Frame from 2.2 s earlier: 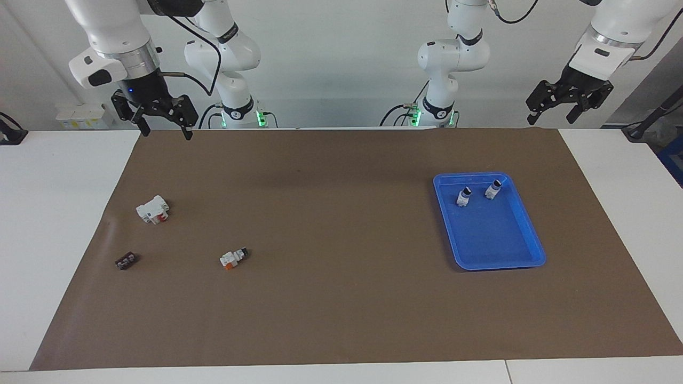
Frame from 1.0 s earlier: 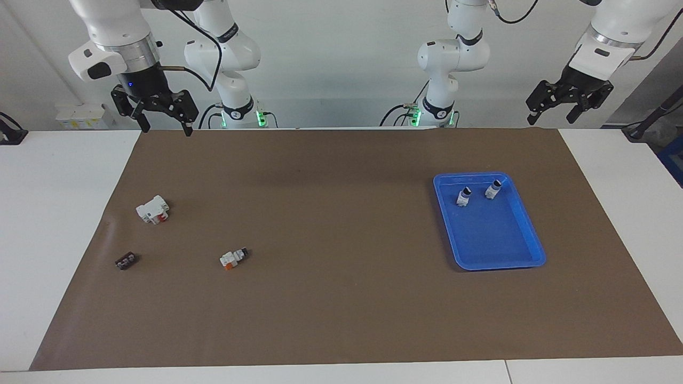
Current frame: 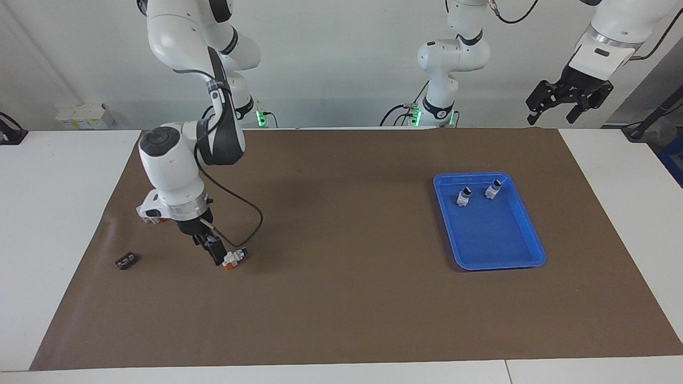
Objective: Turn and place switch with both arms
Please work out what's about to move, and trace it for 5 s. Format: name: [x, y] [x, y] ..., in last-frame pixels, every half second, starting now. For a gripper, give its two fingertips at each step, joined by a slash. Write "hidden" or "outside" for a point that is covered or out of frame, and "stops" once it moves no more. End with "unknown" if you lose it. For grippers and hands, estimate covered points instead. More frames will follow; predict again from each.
white and orange switch with black knob: [234, 258] [234, 258] [237, 259] [253, 249] [299, 204] [347, 150] [381, 123] [407, 108] stops
robot's left gripper: [533, 122]/[570, 120] [533, 122]/[570, 120] [533, 122]/[570, 120] [533, 122]/[570, 120] [533, 122]/[570, 120] [533, 122]/[570, 120] [531, 121]/[568, 120] [487, 107]/[514, 110] [444, 100]/[460, 96] [430, 99]/[438, 93] [424, 97]/[426, 93]
robot's right gripper: [201, 245]/[220, 263] [225, 255]/[239, 276] [226, 258]/[235, 274] [245, 256]/[248, 264] [292, 206]/[293, 216] [343, 148]/[343, 159] [392, 119]/[395, 128] [400, 112]/[404, 120] stops

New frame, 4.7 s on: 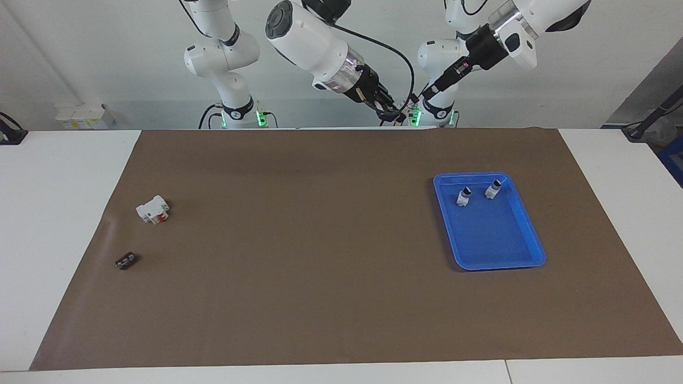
robot's left gripper: [426, 97]/[429, 93] [421, 101]/[423, 97] [417, 101]/[418, 98] [417, 100]/[418, 97] [417, 102]/[418, 100] [413, 102]/[413, 100] stops

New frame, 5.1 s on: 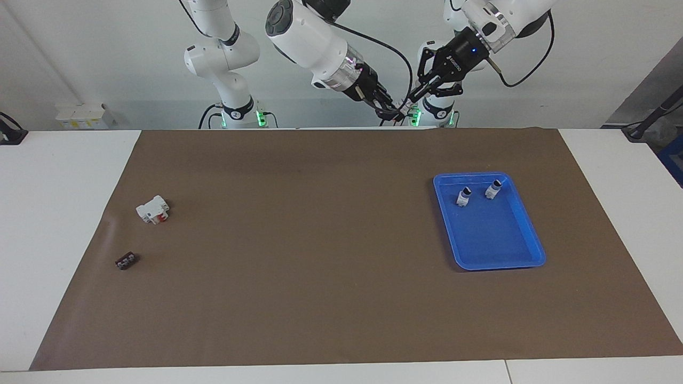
white and orange switch with black knob: [404, 107] [404, 107] [404, 107] [404, 110] [419, 137] [444, 181] [468, 217] [476, 213] [474, 207] stops
robot's left gripper: [411, 97]/[414, 100] [412, 96]/[414, 99] [411, 95]/[413, 98] [413, 95]/[416, 98] [428, 126]/[431, 129] [451, 173]/[454, 175] [475, 209]/[478, 211] [477, 206]/[483, 209] [470, 198]/[499, 211] [475, 187]/[508, 192] [501, 144]/[539, 148]
robot's right gripper: [397, 110]/[401, 118] [398, 110]/[402, 118] [391, 110]/[398, 123] [363, 119]/[380, 134] [299, 156]/[324, 164] [211, 161]/[243, 169] [143, 140]/[182, 145] [146, 133]/[182, 140] [142, 130]/[179, 137] stops

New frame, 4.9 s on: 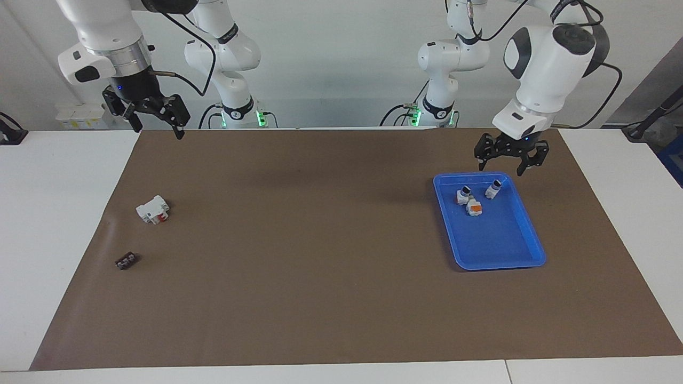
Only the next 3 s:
robot's left gripper: [496, 150]/[533, 154] [510, 134]/[549, 138] [512, 133]/[548, 134] [513, 130]/[549, 129] [512, 130]/[547, 129] [510, 130]/[545, 129] [517, 132]/[553, 131]

